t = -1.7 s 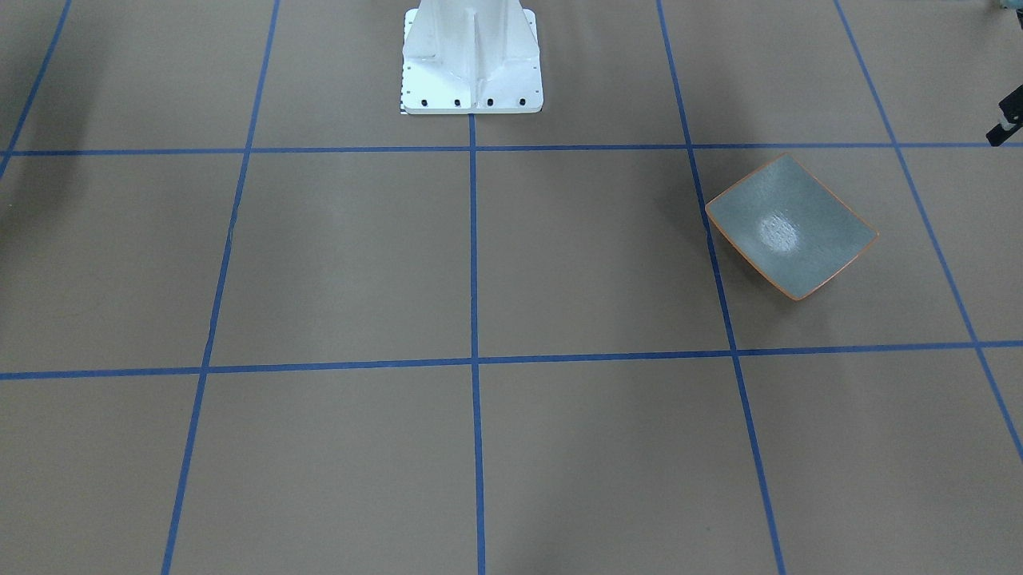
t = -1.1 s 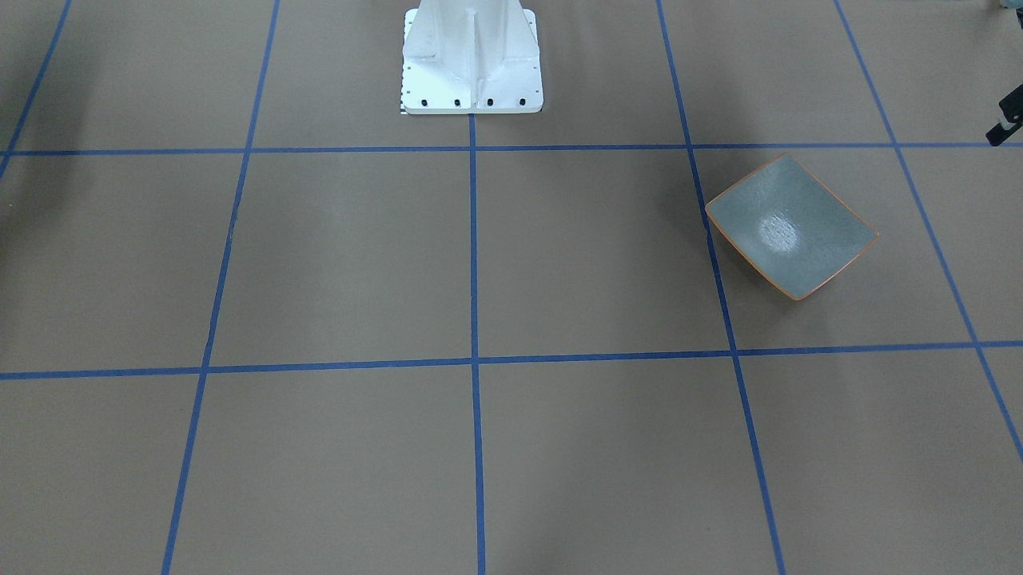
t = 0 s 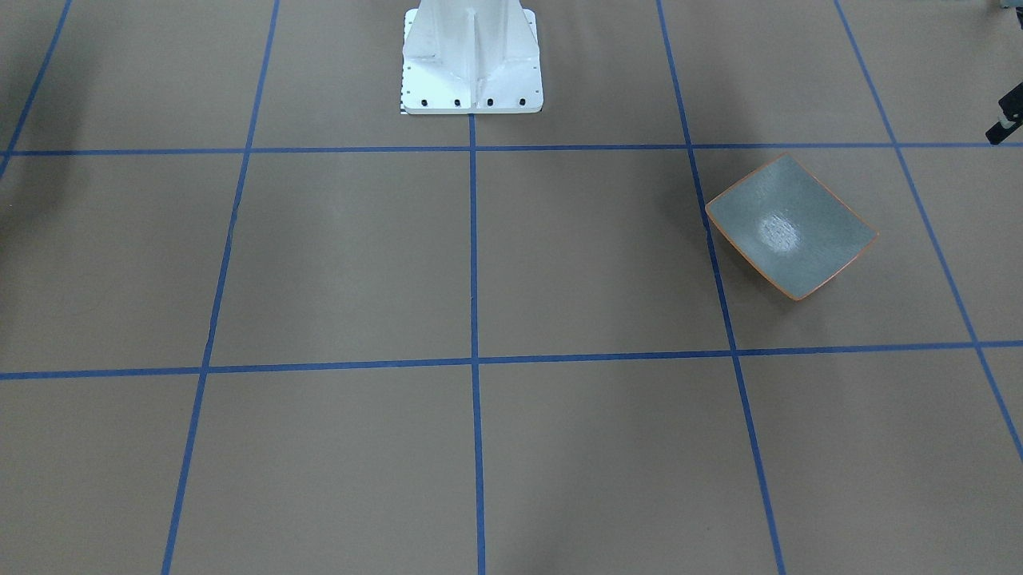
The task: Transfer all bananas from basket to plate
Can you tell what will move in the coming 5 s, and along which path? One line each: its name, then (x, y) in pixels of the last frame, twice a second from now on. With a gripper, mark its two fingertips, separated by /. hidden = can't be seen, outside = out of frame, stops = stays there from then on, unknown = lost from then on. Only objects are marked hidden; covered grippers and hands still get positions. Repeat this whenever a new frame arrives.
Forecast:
yellow banana with dark tip: hidden hidden hidden hidden hidden hidden hidden (28, 241) (113, 278) (227, 257) (340, 236)
robot's left gripper: outside/(992, 141) outside/(990, 140) outside/(984, 138) outside/(984, 138) outside/(984, 139) outside/(984, 152) (975, 192)/(925, 187) (856, 210)/(806, 209) (796, 232)/(748, 234) (729, 234)/(684, 239) (641, 205)/(599, 213)
robot's right gripper: outside outside outside outside outside outside (9, 229)/outside (84, 218)/(61, 223) (176, 230)/(150, 233) (303, 215)/(282, 221) (419, 174)/(399, 187)

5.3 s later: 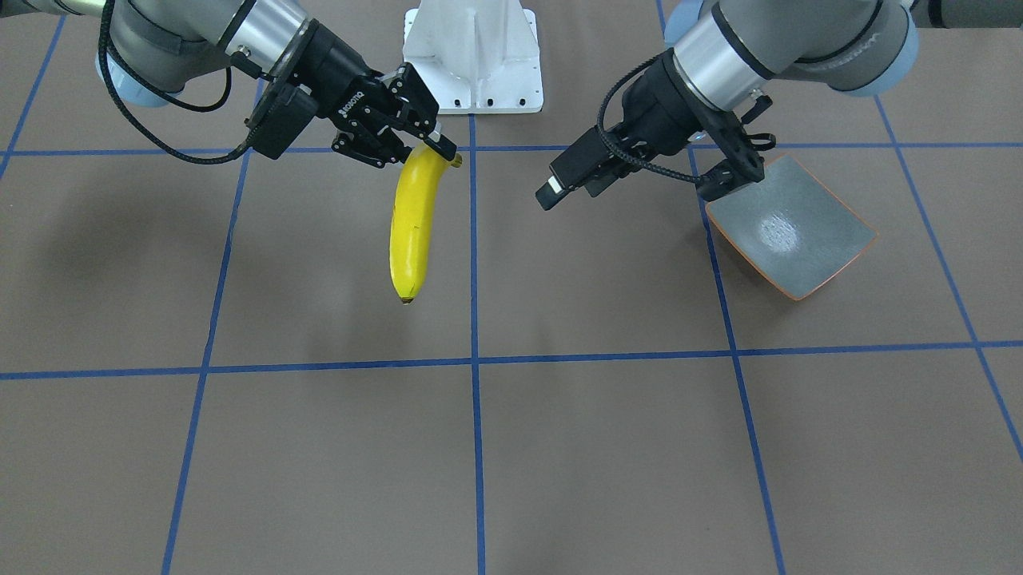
yellow banana with dark tip: (414, 222) (436, 204) (453, 188) (460, 178) (468, 168) (472, 162) (472, 160) (473, 157) (476, 152) (481, 146) (524, 151)
robot's left gripper: (590, 193)/(546, 202) (566, 208)/(521, 216) (551, 204)/(507, 210) (519, 187)/(483, 189) (497, 174)/(462, 172) (487, 167)/(452, 164) (480, 161)/(448, 157) (478, 160)/(446, 156) (466, 159)/(446, 156) (469, 156)/(453, 154) (548, 172)/(536, 173)
robot's right gripper: (453, 158)/(432, 174) (460, 141)/(439, 162) (472, 118)/(452, 142) (481, 97)/(462, 124) (490, 91)/(473, 119) (493, 88)/(477, 116) (494, 87)/(477, 116) (495, 83)/(479, 112) (497, 80)/(481, 110) (487, 56)/(455, 121) (415, 90)/(388, 150)

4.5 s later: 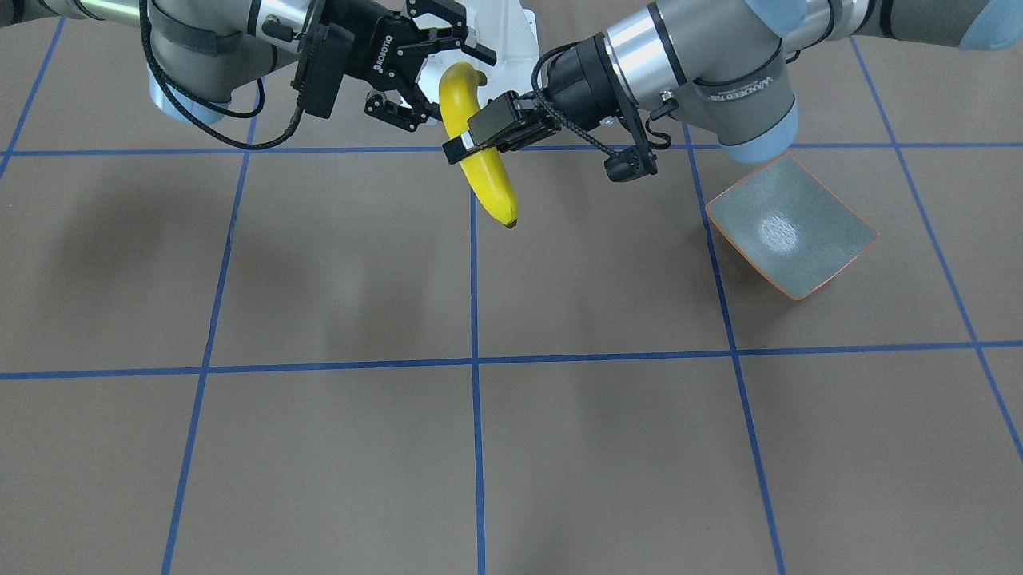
yellow banana with dark tip: (480, 145) (522, 151) (673, 194) (739, 207) (774, 209) (809, 210) (823, 211) (826, 211) (815, 217) (804, 222) (798, 225)
robot's left gripper: (468, 156)/(452, 154) (544, 172)/(533, 172) (668, 213)/(658, 214) (765, 217)/(753, 219) (797, 219)/(784, 224) (811, 223)/(798, 230) (818, 223)/(806, 231) (821, 222)/(809, 231) (834, 214)/(809, 232) (829, 208)/(801, 226) (831, 199)/(803, 211)
robot's right gripper: (489, 56)/(457, 121) (418, 88)/(390, 148) (337, 162)/(306, 207) (273, 210)/(241, 244) (262, 219)/(231, 251) (260, 221)/(228, 253) (258, 222)/(226, 254) (257, 220)/(226, 252) (257, 216)/(227, 249) (230, 224)/(200, 255) (72, 278)/(35, 301)

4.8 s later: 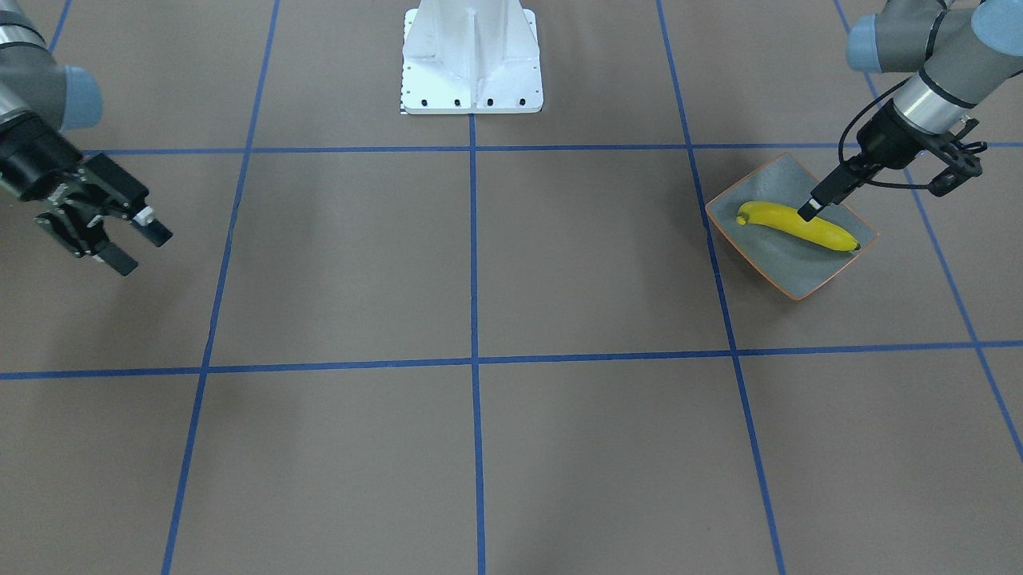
robot's right gripper: (158, 248)/(126, 274) outside outside outside outside outside outside outside outside outside outside

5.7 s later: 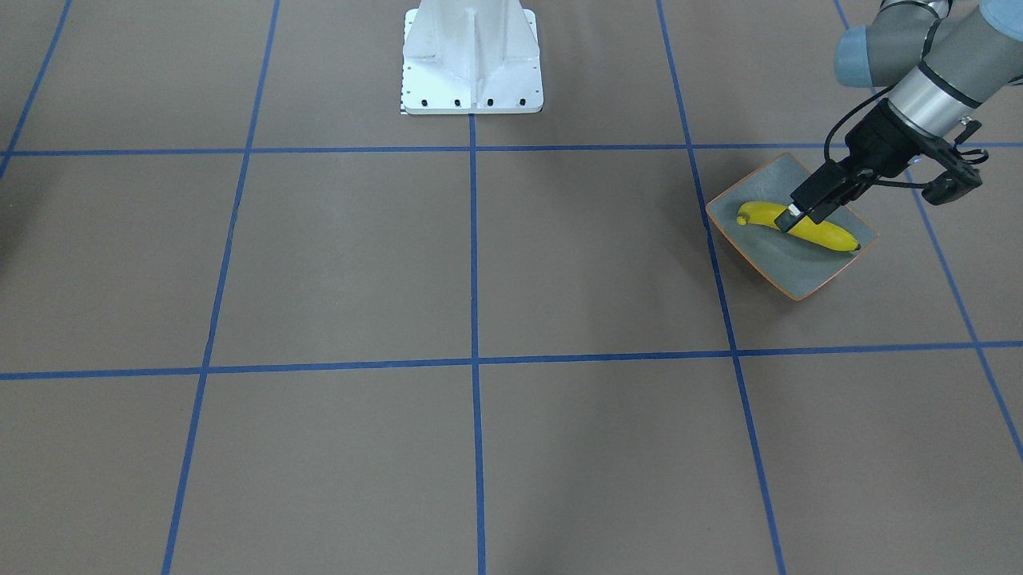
bright yellow banana: hidden (10, 294) (66, 294) (161, 293) (254, 291) (313, 273) (373, 255) (433, 237) (455, 193) (474, 170) (488, 161)
robot's left gripper: (807, 223)/(777, 229) (751, 244)/(724, 252) (691, 250)/(662, 258) (655, 240)/(623, 248) (619, 227)/(586, 237) (608, 224)/(576, 233) (569, 206)/(535, 217) (529, 192)/(493, 203) (516, 178)/(483, 188) (511, 172)/(478, 182) (503, 165)/(470, 174)
robot's right gripper: outside outside (71, 222)/(62, 246) (172, 222)/(156, 245) (265, 233)/(240, 254) (363, 246)/(336, 263) (417, 209)/(393, 227) (447, 164)/(426, 185) (461, 117)/(444, 143) (474, 92)/(459, 121) (488, 87)/(474, 116)

